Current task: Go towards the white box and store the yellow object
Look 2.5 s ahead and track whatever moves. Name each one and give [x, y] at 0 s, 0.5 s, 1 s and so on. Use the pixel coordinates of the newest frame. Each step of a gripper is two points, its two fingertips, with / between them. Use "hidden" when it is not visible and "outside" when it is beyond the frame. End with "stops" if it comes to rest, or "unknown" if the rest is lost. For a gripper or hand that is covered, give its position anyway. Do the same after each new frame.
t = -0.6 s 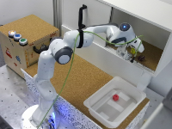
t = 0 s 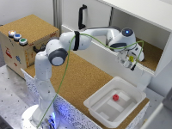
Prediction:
yellow die: [131, 59] [129, 72] [126, 86] [123, 95] [123, 99] [123, 103]
gripper: [135, 57]/[132, 55] [132, 71]/[128, 69] [129, 85]/[126, 83] [127, 94]/[123, 92] [126, 99]/[123, 97] [130, 97]/[123, 92]

